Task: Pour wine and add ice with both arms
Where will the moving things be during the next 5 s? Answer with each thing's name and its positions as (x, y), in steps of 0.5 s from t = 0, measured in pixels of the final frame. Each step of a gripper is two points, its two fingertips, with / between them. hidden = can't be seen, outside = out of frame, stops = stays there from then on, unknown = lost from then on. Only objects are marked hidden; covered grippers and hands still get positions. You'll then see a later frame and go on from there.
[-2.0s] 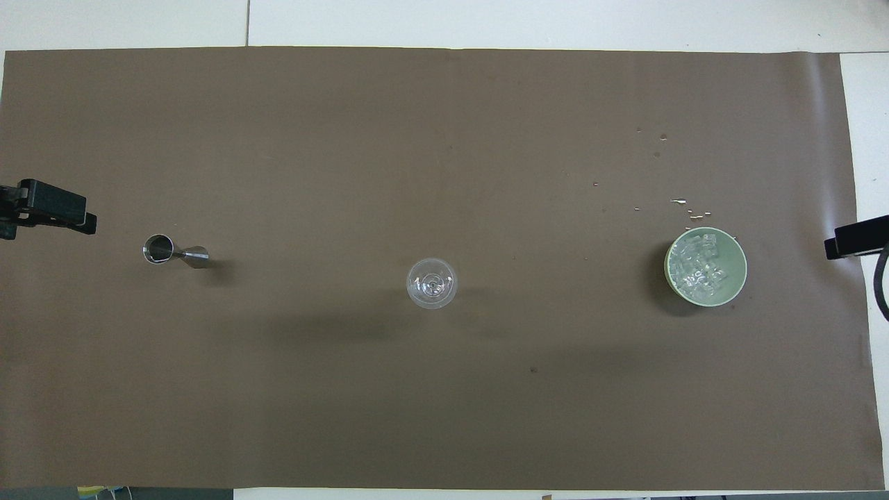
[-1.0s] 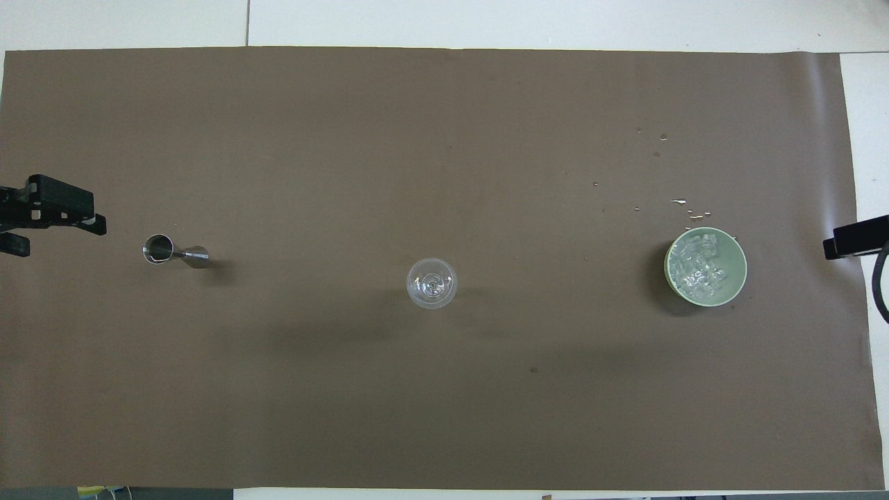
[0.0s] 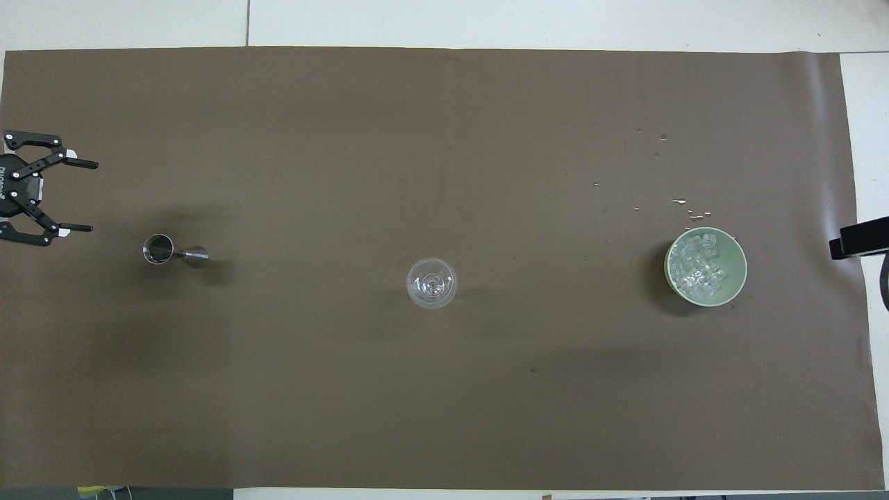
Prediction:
steel jigger: (175, 251) (175, 251) (175, 251) (175, 251) (175, 251) (175, 251) (171, 249) (182, 232) (226, 235) (314, 246) (366, 259)
robot's left gripper: (94, 168)/(89, 226) (130, 207)/(132, 255) (152, 241)/(162, 288) (169, 231)/(185, 276) (174, 231)/(191, 275) (182, 235)/(194, 269) (185, 243)/(189, 253) (193, 222)/(197, 235) (244, 225)/(246, 240) (337, 249)/(338, 264) (363, 256)/(365, 270)
robot's right gripper: outside/(836, 250) outside/(836, 250) outside/(836, 250) outside/(836, 250) outside/(836, 250) outside/(836, 250) outside/(836, 250) outside/(836, 250) outside/(818, 247) (770, 244)/(715, 258) (727, 251)/(693, 264)

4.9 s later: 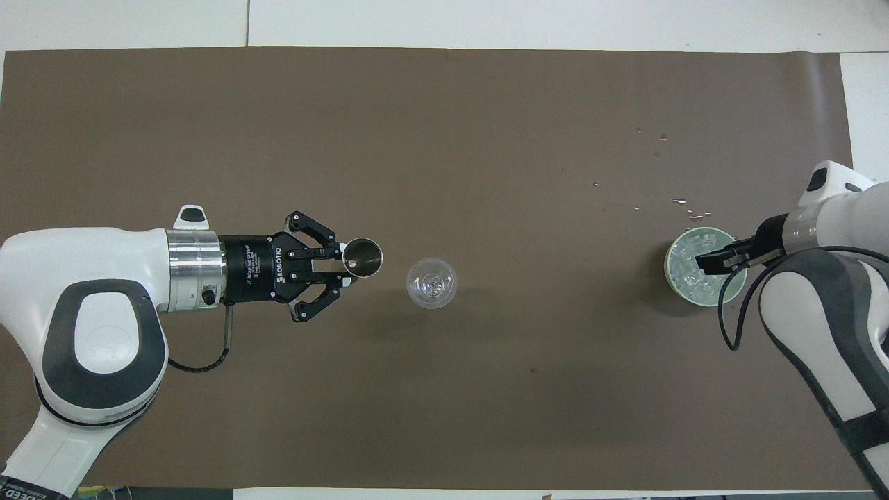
steel jigger: (361, 258) (384, 263) (400, 272) (401, 277) (401, 280) (401, 279) (405, 280) (408, 272) (405, 264) (348, 230) (258, 201)
clear ice cube: (693, 283) (693, 283) (693, 283) (693, 283) (693, 283) (696, 280) (707, 267) (723, 259) (684, 254) (523, 268) hidden
robot's left gripper: (362, 254)/(364, 269) (378, 259)/(379, 273) (388, 264)/(387, 278) (384, 264)/(383, 277) (384, 266)/(381, 279) (381, 261)/(377, 274) (384, 261)/(378, 273) (383, 250)/(378, 263) (385, 249)/(383, 263) (347, 220)/(347, 234) (266, 190)/(269, 204)
robot's right gripper: (733, 249)/(698, 262) (718, 257)/(690, 269) (713, 269)/(687, 280) (712, 271)/(687, 282) (707, 275)/(689, 283) (703, 276)/(690, 281) (720, 261)/(707, 267) (744, 252)/(728, 258) (700, 253)/(682, 257) (564, 255)/(543, 255) (444, 286)/(424, 285)

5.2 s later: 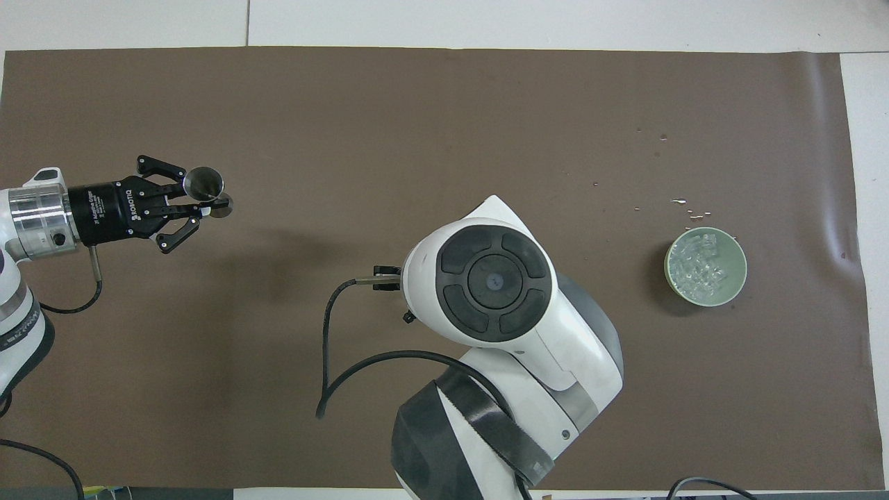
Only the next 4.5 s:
steel jigger: (207, 190) (157, 194) (144, 195) (152, 206) stops
robot's left gripper: (226, 186)/(229, 199) (175, 190)/(179, 201) (157, 189)/(161, 199) (164, 200)/(168, 210) (155, 200)/(166, 240) (113, 198)/(113, 249) (52, 158)/(34, 213) (104, 158)/(49, 194) (110, 175)/(41, 187) (80, 204)/(4, 207)
robot's right gripper: (435, 280)/(416, 279) (441, 284)/(419, 284) (471, 273)/(406, 270) (625, 215)/(552, 213) (780, 205)/(701, 203) outside/(841, 257) outside/(828, 267) outside/(850, 269) outside/(845, 271) outside/(842, 258)

